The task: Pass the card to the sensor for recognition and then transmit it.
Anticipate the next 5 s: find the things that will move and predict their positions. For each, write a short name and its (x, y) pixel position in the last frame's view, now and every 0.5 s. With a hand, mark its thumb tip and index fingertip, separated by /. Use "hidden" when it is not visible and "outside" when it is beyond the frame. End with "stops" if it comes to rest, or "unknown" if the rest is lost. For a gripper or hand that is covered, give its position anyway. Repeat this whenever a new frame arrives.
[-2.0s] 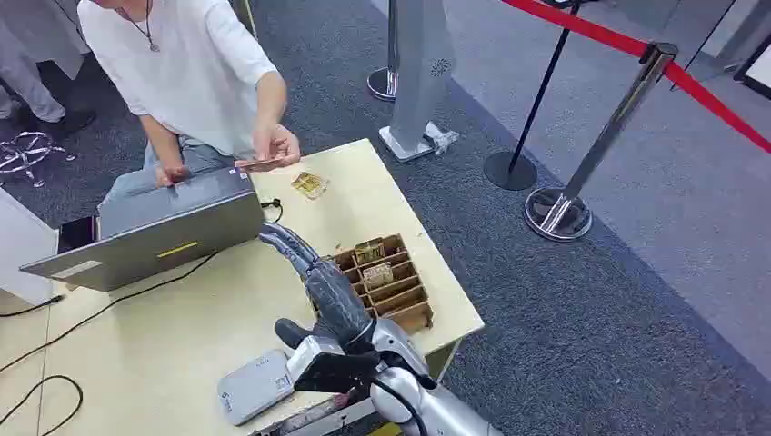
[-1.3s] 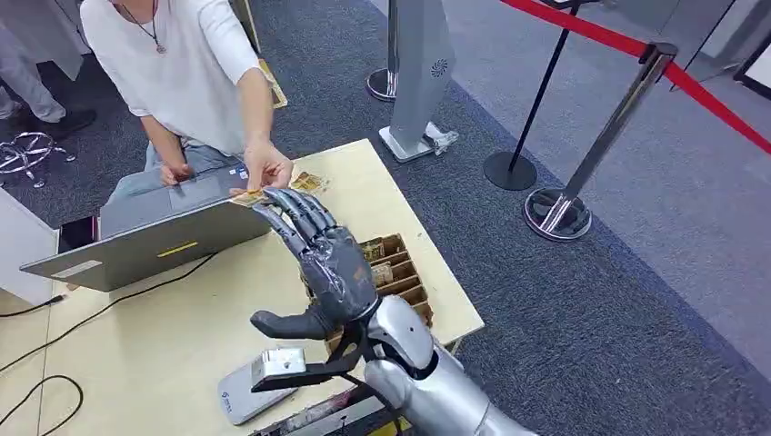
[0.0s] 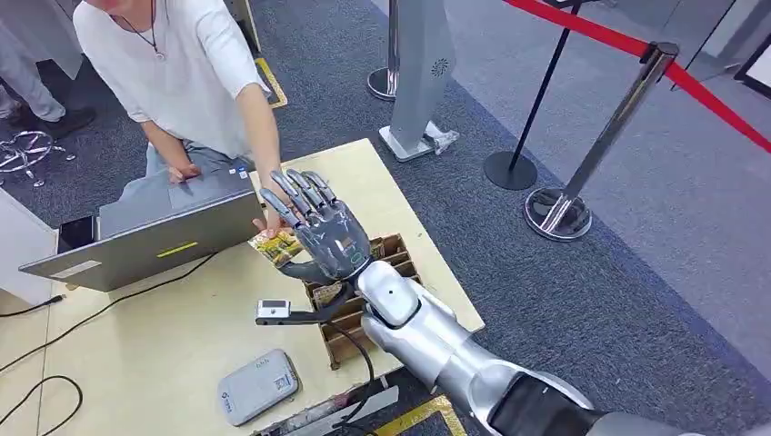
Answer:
gold printed card: (276, 246) (282, 246) (278, 245) (275, 244) (263, 259) (216, 335) (208, 365) (214, 371) (243, 376) (251, 370) (251, 369)
robot hand: (281, 269)/(263, 191) (293, 258)/(264, 193) (289, 253)/(268, 206) (285, 248)/(272, 220) (273, 258)/(266, 243) (229, 327)/(220, 304) (219, 353)/(207, 329) (224, 354)/(211, 336) (241, 365)/(230, 352) (249, 360)/(237, 346) (247, 358)/(234, 344)
human hand on the left: (196, 171)/(179, 181) (198, 170)/(182, 181) (198, 169)/(183, 180) (198, 167)/(184, 179) (200, 165)/(189, 177) (215, 159)/(204, 173) (220, 165)/(209, 175) stops
human hand on the right: (272, 234)/(258, 225) (277, 234)/(263, 226) (295, 198)/(288, 197) (313, 161)/(313, 168) (328, 140)/(335, 150) (331, 177)/(342, 180) (326, 187)/(338, 191) stops

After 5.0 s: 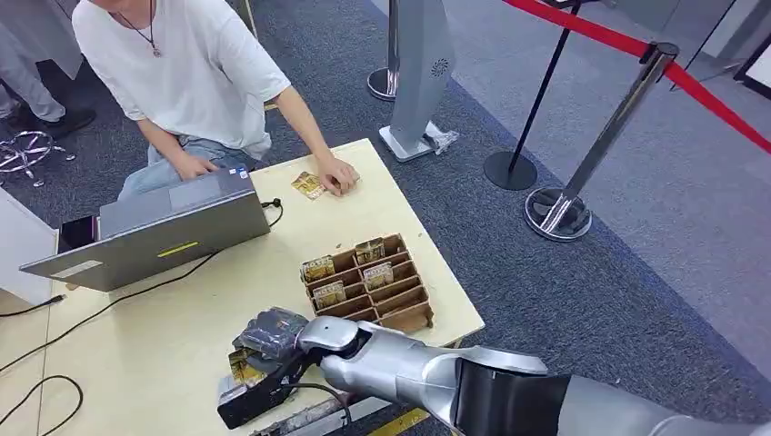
gold printed card: (251, 369) (238, 370) (225, 371) (217, 316) (241, 247) (271, 221) (287, 208) (300, 195) (313, 182) (313, 178) (309, 176)
robot hand: (247, 358)/(234, 344) (238, 356)/(225, 342) (229, 353)/(216, 339) (227, 309)/(219, 286) (252, 247)/(246, 233) (281, 226)/(270, 212) (279, 238)/(271, 204) (269, 254)/(266, 198) (259, 271)/(261, 192) (283, 299)/(285, 215) (315, 329)/(317, 246)
human hand on the right: (325, 187)/(339, 193) (325, 186)/(338, 192) (325, 186)/(337, 192) (330, 179)/(340, 183) (284, 187)/(290, 195) (274, 202)/(262, 217) (285, 198)/(277, 212) (299, 189)/(302, 200) (312, 180)/(326, 188) (305, 177)/(323, 184) (293, 176)/(312, 181)

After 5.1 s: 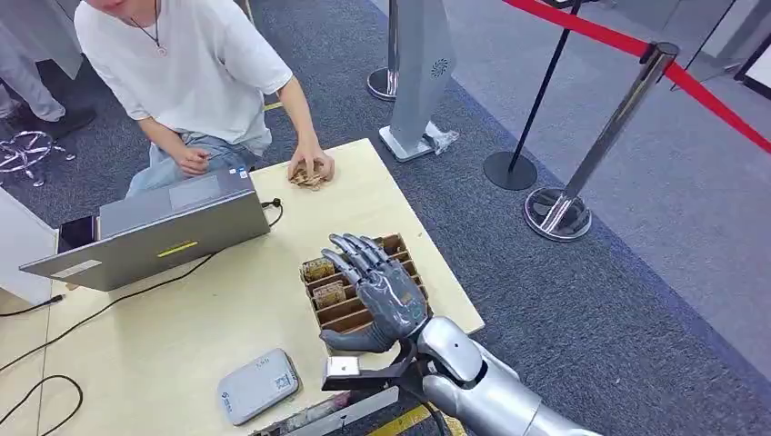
robot hand: (322, 335)/(323, 252) (340, 325)/(335, 248) (359, 316)/(346, 244) (377, 306)/(358, 240) (386, 299)/(362, 235) (391, 293)/(367, 238) (387, 289)/(367, 248) (382, 287)/(360, 249) (378, 287)/(360, 253) (378, 284)/(367, 262) (373, 271)/(370, 260)
human hand on the left: (207, 155)/(200, 167) (204, 159)/(195, 172) (200, 163)/(190, 177) (196, 167)/(184, 182) (197, 167)/(188, 180) stops

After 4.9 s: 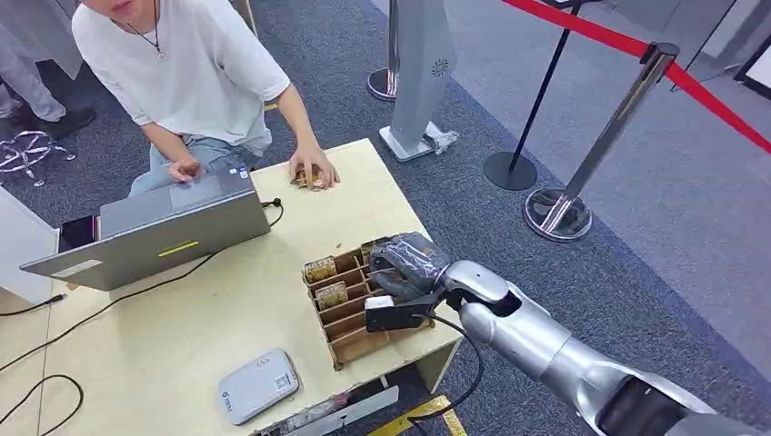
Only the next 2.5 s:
pale printed card: (383, 275) (385, 248) (383, 220) (353, 211) (319, 193) (311, 151)
robot hand: (373, 277)/(370, 265) (373, 248)/(371, 238) (370, 220)/(370, 210) (341, 215)/(339, 205) (307, 227)/(303, 197) (289, 251)/(287, 170)
human hand on the right: (293, 178)/(310, 185) (315, 162)/(311, 183) (332, 143)/(336, 184) (330, 169)/(332, 201) (321, 181)/(320, 194) (324, 147)/(339, 157)

